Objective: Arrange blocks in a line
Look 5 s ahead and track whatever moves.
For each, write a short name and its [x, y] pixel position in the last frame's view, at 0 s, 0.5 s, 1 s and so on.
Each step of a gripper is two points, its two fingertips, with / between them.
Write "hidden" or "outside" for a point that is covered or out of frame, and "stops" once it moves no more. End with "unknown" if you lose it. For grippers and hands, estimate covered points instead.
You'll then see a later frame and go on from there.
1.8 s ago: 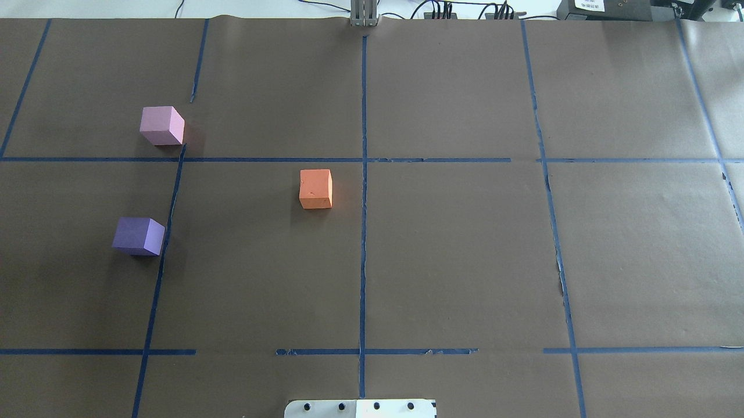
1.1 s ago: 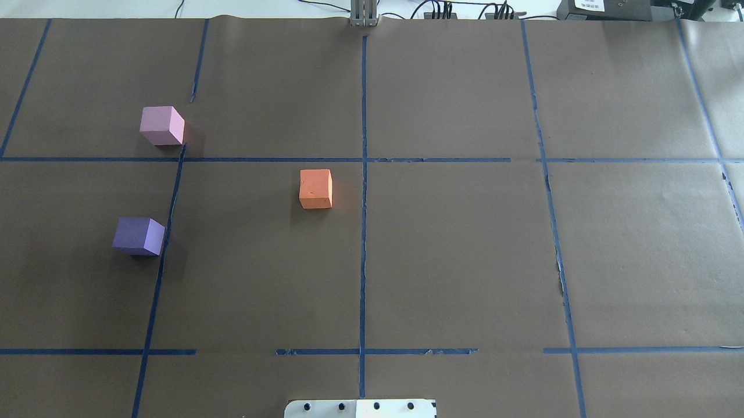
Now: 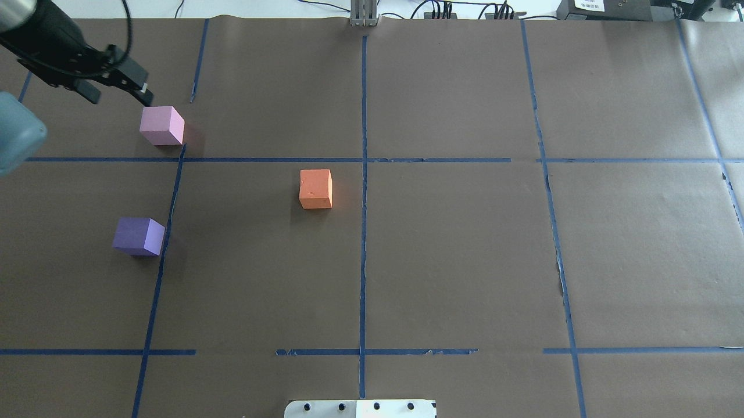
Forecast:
orange block: [316, 189] [316, 189] [316, 189] [316, 189] [316, 189] [316, 189] [316, 189] [312, 176] [253, 166] [186, 161] [161, 164]
robot's left gripper: [99, 99]/[148, 103] [211, 147]/[259, 148] [271, 162]/[319, 161] [289, 179]/[334, 178] [292, 186]/[336, 184] [294, 186]/[336, 183] [299, 189]/[333, 187] [304, 175]/[327, 174] [244, 163]/[270, 163] [171, 156]/[195, 158] [149, 160]/[173, 162]

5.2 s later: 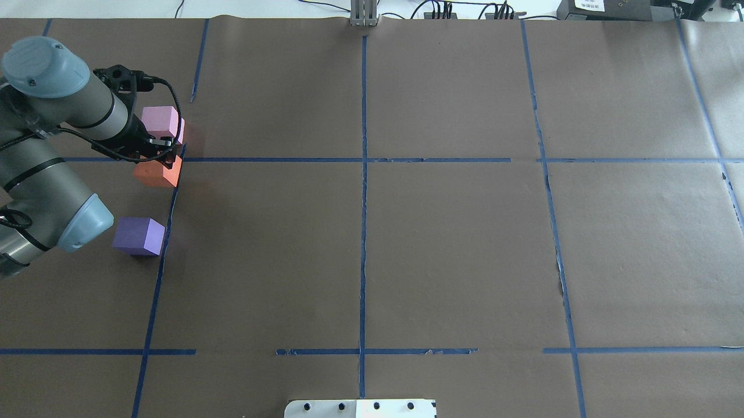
robot's left gripper: [146, 165]/[170, 166] [138, 171]/[162, 172] [136, 175]/[159, 176] [123, 169]/[166, 170] [121, 158]/[166, 160] [54, 108]/[104, 112] outside outside outside outside outside

